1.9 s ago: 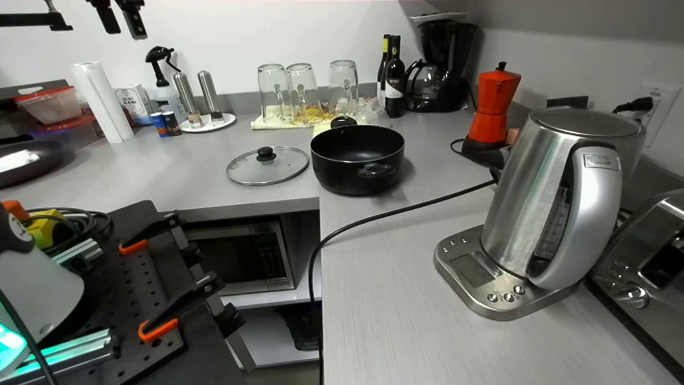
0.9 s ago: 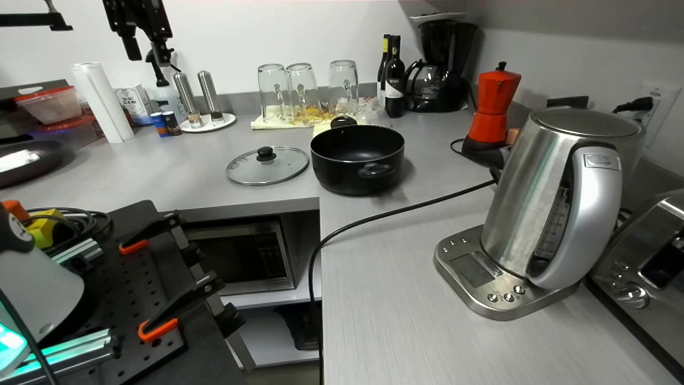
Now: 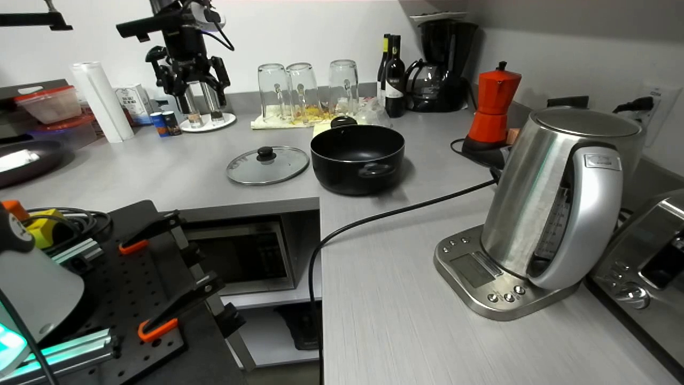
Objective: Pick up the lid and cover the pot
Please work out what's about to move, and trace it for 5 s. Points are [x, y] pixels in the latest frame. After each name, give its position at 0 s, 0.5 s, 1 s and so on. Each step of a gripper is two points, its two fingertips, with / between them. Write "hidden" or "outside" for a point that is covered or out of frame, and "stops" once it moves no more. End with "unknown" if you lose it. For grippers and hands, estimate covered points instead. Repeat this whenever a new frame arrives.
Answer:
glass lid with black knob: [267, 165] [267, 165] [267, 165] [267, 165] [267, 165] [267, 165] [264, 166] [262, 166] [266, 146] [270, 124] [275, 103]
gripper: [222, 109]/[189, 114] [245, 122]/[213, 128] [259, 130]/[228, 135] [269, 144]/[239, 149] [271, 147]/[242, 152] [274, 149]/[245, 154] [272, 154]/[253, 157] [270, 154]/[254, 157] [251, 142]/[235, 146] [252, 117]/[235, 121] [279, 88]/[262, 92]

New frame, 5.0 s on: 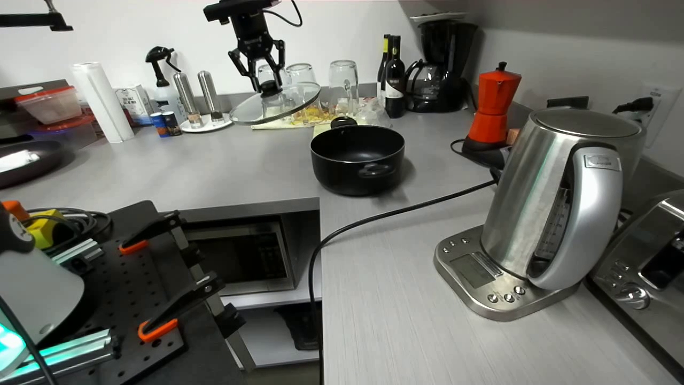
glass lid with black knob: [275, 103] [302, 99] [326, 105] [337, 122] [344, 132] [351, 137] [356, 138] stops
gripper: [279, 88]/[262, 92] [306, 81]/[289, 84] [334, 90]/[316, 90] [342, 113]/[325, 112] [349, 120]/[332, 118] [357, 126]/[341, 123] [361, 128]/[345, 125] stops

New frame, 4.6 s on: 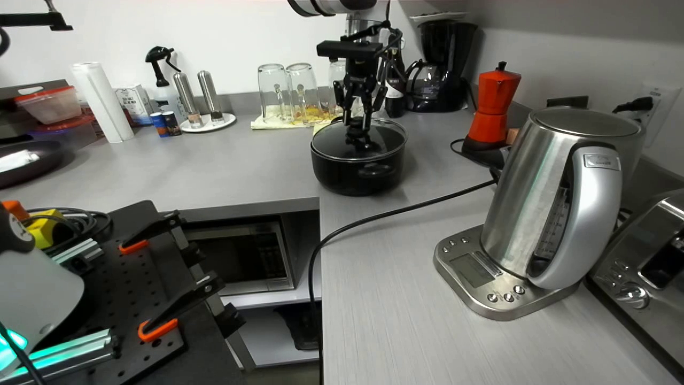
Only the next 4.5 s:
glass lid with black knob: [359, 139] [357, 141] [354, 142] [352, 144] [350, 145] stops
black cooking pot: [357, 157] [355, 159] [354, 161] [352, 163] [350, 164] stops
gripper: [365, 129]/[349, 127] [364, 131]/[348, 128] [360, 133]/[344, 130] [357, 135]/[341, 132] [356, 135]/[340, 132] [353, 135]/[337, 132] [353, 134]/[337, 131] [353, 135]/[337, 132] [352, 138]/[336, 134] [358, 135]/[332, 130]

